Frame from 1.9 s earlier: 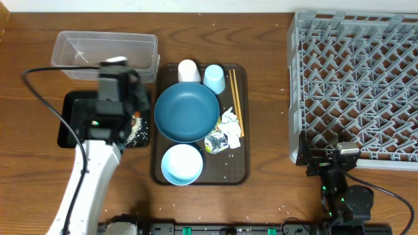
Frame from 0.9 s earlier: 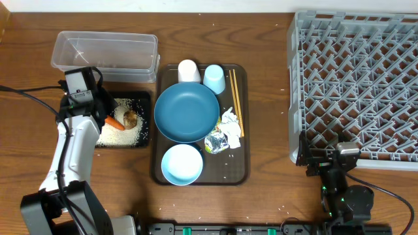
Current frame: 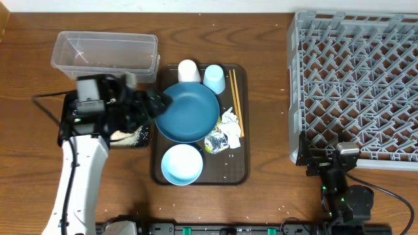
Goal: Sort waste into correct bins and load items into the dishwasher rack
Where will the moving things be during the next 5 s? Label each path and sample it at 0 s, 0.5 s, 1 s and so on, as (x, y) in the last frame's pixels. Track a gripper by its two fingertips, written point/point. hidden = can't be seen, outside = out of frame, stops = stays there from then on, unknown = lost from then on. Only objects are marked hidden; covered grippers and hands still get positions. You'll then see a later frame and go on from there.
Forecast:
yellow foil wrapper: (217, 137) (217, 137) hidden hidden hidden hidden hidden hidden (235, 133) (223, 119) (160, 66)
crumpled white napkin: (230, 128) (230, 128) (230, 128) (230, 128) (230, 128) (230, 128) (230, 128) (241, 126) (256, 125) (259, 127) (259, 127)
robot's left gripper: (153, 113)/(174, 101) (205, 142)/(233, 145) (207, 146)/(237, 142) (204, 148)/(231, 142) (202, 147)/(226, 141) (205, 146)/(223, 142) (209, 146)/(218, 144) (211, 147)/(212, 147) (218, 144)/(219, 144) (206, 130)/(206, 130) (129, 57)/(129, 57)

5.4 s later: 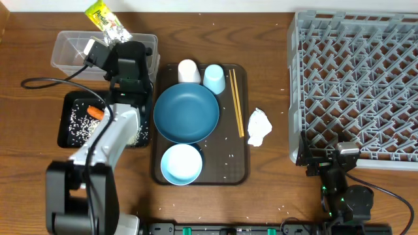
yellow foil wrapper: (109, 23) hidden hidden (133, 63) stops
robot's left gripper: (110, 48)/(111, 46) (100, 60)/(119, 35) (144, 74)/(173, 61) (222, 131)/(251, 138) (241, 133)/(269, 146) (239, 132)/(266, 144) (245, 128)/(267, 144) (252, 115)/(271, 135) (252, 119)/(266, 139) (258, 126)/(264, 134) (262, 130)/(262, 131)

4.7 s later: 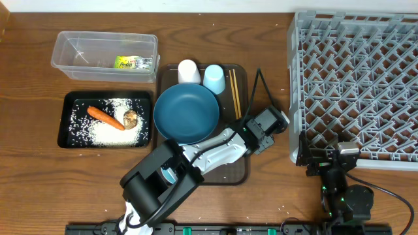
robot's left gripper: (261, 130)/(262, 131) (263, 128)/(264, 128) (241, 80)/(242, 81) (126, 34)/(127, 34) (93, 51)/(119, 36) (97, 66)/(126, 50) (113, 121)/(139, 100) (84, 147)/(97, 114) (80, 149)/(92, 116) stops
robot's right gripper: (302, 134)/(336, 132) (302, 134)/(336, 132) (302, 134)/(336, 132) (302, 134)/(336, 132) (302, 134)/(336, 132) (302, 134)/(336, 132) (302, 134)/(336, 132) (302, 134)/(336, 132) (292, 137)/(315, 130) (294, 154)/(296, 136) (302, 108)/(314, 95)

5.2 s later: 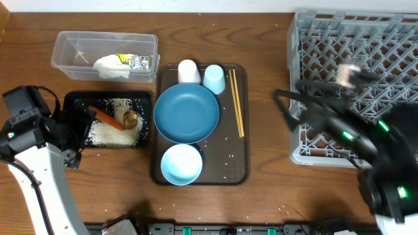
robot's right gripper: (266, 89)/(287, 83) (223, 85)/(259, 80) (218, 94)/(245, 87) (227, 98)/(244, 94) (226, 101)/(241, 98) (227, 103)/(238, 100) (233, 105)/(236, 104) (234, 105)/(237, 104) (228, 104)/(236, 103) (227, 107)/(235, 106) (231, 108)/(233, 108)

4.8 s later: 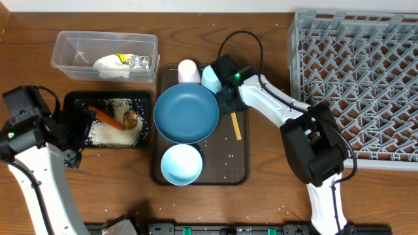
wooden chopstick: (233, 106) (234, 108) (234, 106) (235, 104) (235, 103) (234, 103) (234, 103) (258, 90) (305, 58) (317, 47) (307, 68)
robot's right gripper: (230, 107)/(233, 106) (233, 107)/(234, 107) (231, 100)/(234, 100) (229, 101)/(233, 100) (231, 109)/(236, 109) (232, 111)/(238, 111) (235, 111)/(235, 111) (250, 93)/(250, 93) (306, 63)/(306, 63) (319, 56)/(319, 56) (297, 66)/(321, 67)

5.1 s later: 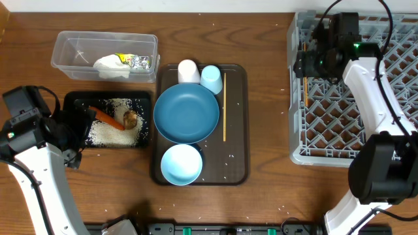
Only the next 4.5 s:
wooden chopstick: (225, 107) (225, 107) (225, 107) (228, 107) (234, 106) (240, 105) (291, 68) (314, 58) (307, 70) (303, 74)
robot's right gripper: (293, 68)/(318, 68) (236, 80)/(266, 76) (223, 100)/(243, 100) (225, 107)/(241, 108) (236, 108)/(238, 108) (239, 107)/(239, 107) (292, 56)/(292, 56) (322, 57)/(322, 57) (306, 63)/(324, 64) (253, 67)/(281, 63)

